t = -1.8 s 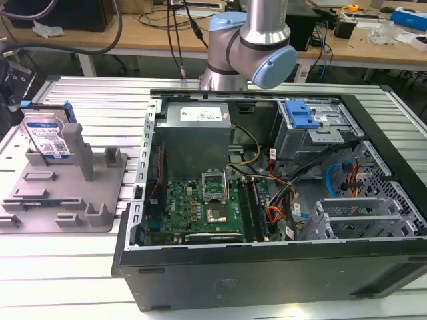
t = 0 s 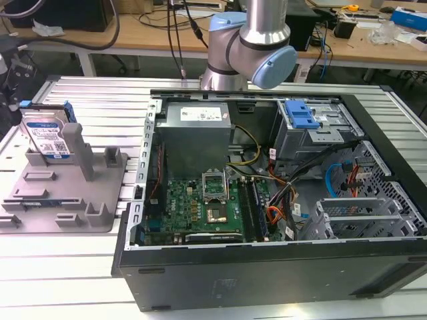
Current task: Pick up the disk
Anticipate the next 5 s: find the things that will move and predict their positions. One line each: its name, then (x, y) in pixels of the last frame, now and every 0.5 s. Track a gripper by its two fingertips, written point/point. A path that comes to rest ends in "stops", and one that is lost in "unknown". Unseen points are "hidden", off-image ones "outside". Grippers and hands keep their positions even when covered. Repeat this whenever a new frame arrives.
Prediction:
black gripper: (16, 123)/(15, 119) (16, 123)/(15, 119) (16, 123)/(14, 119) (20, 122)/(11, 123) (26, 120)/(8, 126) (30, 117)/(6, 128) (29, 117)/(4, 129) (28, 117)/(3, 130) (26, 116)/(3, 132) stops

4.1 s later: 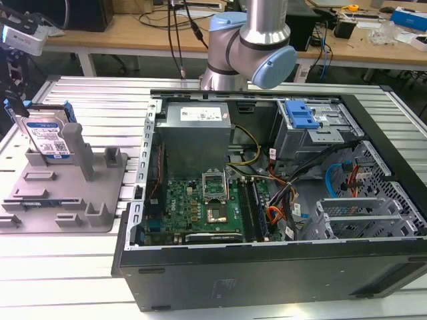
black gripper: (26, 116)/(3, 132) (25, 117)/(3, 134) (23, 117)/(4, 135) (22, 116)/(9, 130) (20, 114)/(19, 116) (18, 112)/(29, 102) (19, 107)/(33, 95) (14, 103)/(29, 91) (12, 103)/(26, 91) stops

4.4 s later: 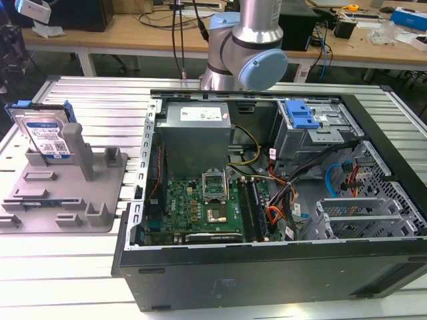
black gripper: (10, 103)/(25, 92) (10, 104)/(25, 93) (11, 105)/(26, 94) (11, 106)/(26, 94) (13, 109)/(27, 97) (15, 112)/(29, 100) (16, 115)/(30, 102) (17, 117)/(31, 104) (18, 119)/(32, 106) (20, 121)/(32, 107) (21, 122)/(33, 109)

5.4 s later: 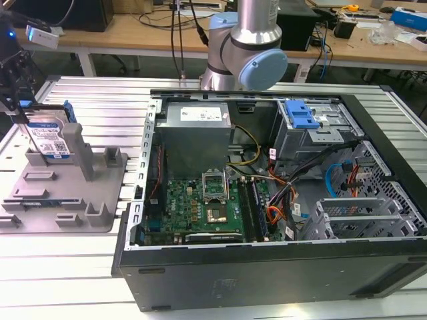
black gripper: (21, 123)/(33, 110) (21, 124)/(33, 110) (22, 125)/(33, 111) (23, 126)/(33, 113) (23, 127)/(33, 114) (24, 127)/(33, 115) (24, 127)/(31, 117) stops

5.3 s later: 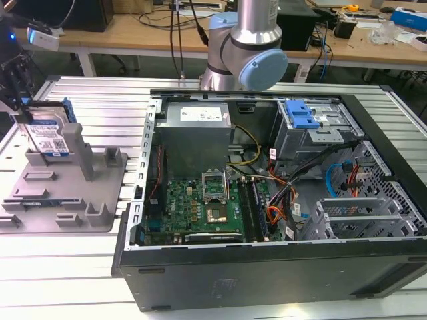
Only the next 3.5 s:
hard disk in blue caddy: (47, 131) (43, 123) (38, 113) (33, 100) (25, 79) (17, 60) (13, 47) (11, 39)
black gripper: (25, 123)/(28, 117) (20, 113)/(23, 107) (13, 101)/(16, 95) (6, 87)/(9, 81) outside outside outside outside

